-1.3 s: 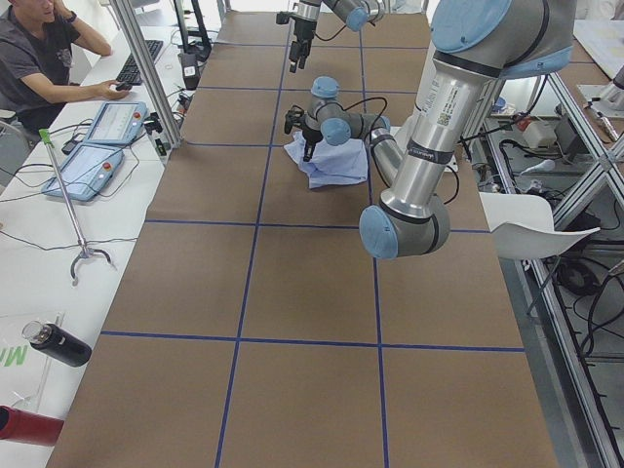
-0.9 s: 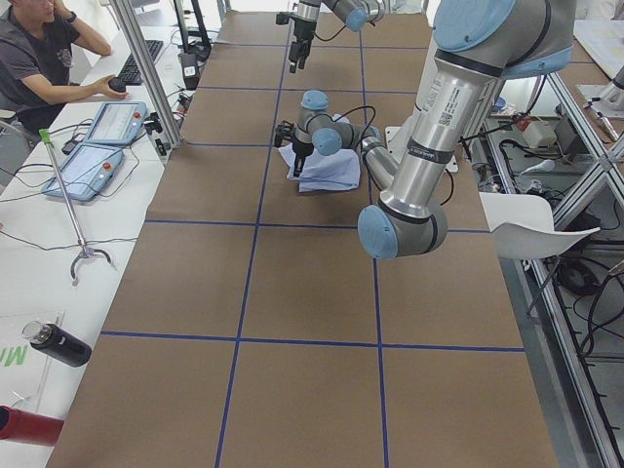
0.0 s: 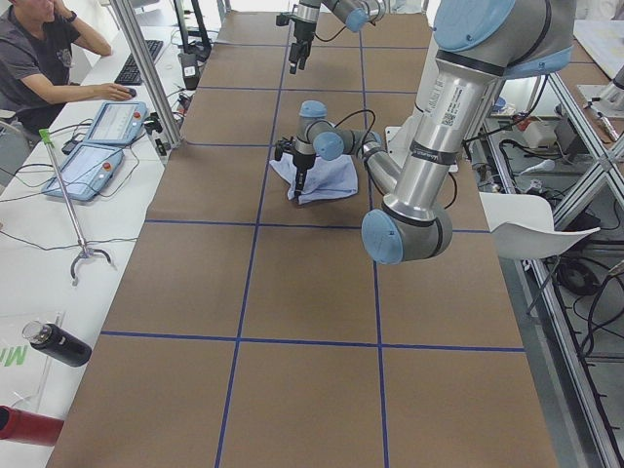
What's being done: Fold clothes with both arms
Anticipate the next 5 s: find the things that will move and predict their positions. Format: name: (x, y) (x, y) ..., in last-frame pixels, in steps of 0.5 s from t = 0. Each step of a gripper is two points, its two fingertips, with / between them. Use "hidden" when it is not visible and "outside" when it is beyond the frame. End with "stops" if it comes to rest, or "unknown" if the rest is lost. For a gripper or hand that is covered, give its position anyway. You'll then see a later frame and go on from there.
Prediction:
robot's left gripper: (297, 194)/(297, 192) (277, 185)/(282, 170) (231, 188)/(244, 170) (199, 249)/(219, 225) (199, 298)/(221, 270) (233, 351)/(250, 319) (262, 356)/(275, 322) (293, 339)/(299, 304) stops
robot's right gripper: (293, 75)/(301, 70) (289, 68)/(297, 63) (280, 44)/(283, 35) (285, 18)/(283, 8) (297, 4)/outside (305, 4)/outside (309, 9)/(312, 1) (314, 13)/(317, 6) stops

